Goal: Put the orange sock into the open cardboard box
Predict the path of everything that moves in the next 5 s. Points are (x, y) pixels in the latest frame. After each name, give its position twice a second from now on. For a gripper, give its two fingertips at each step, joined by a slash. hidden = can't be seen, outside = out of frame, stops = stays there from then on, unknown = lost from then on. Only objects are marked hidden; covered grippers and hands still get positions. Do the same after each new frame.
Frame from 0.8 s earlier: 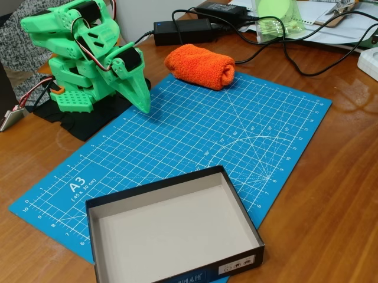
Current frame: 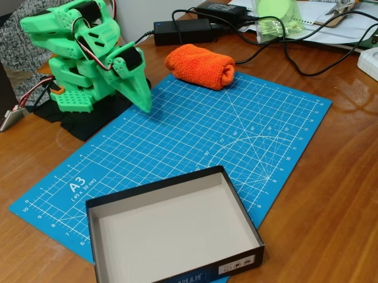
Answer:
orange fuzzy sock: (200, 67) (200, 67) (200, 67) (200, 67) (200, 68) (203, 59) (207, 48) (205, 50) (184, 103) (163, 156) (143, 195)
gripper: (149, 111)/(149, 111) (207, 18)/(213, 12) (172, 49)/(180, 38) (194, 70)/(204, 59) (200, 78)/(211, 66) (196, 79)/(205, 68) (196, 79)/(197, 78) (209, 33)/(211, 32) (210, 84)/(212, 83) (173, 156)/(174, 157) (140, 203)/(141, 204)

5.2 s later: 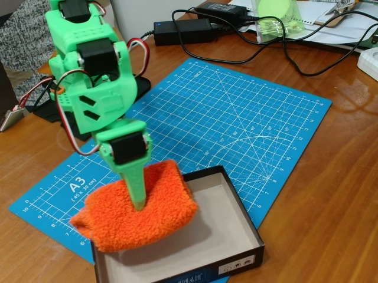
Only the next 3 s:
orange fuzzy sock: (136, 207) (161, 233) stops
gripper: (141, 207)/(142, 208) (150, 205)/(157, 213) (146, 174)/(155, 181) (191, 63)/(191, 63) (160, 98)/(161, 98) (158, 102)/(158, 102) (159, 102)/(159, 102)

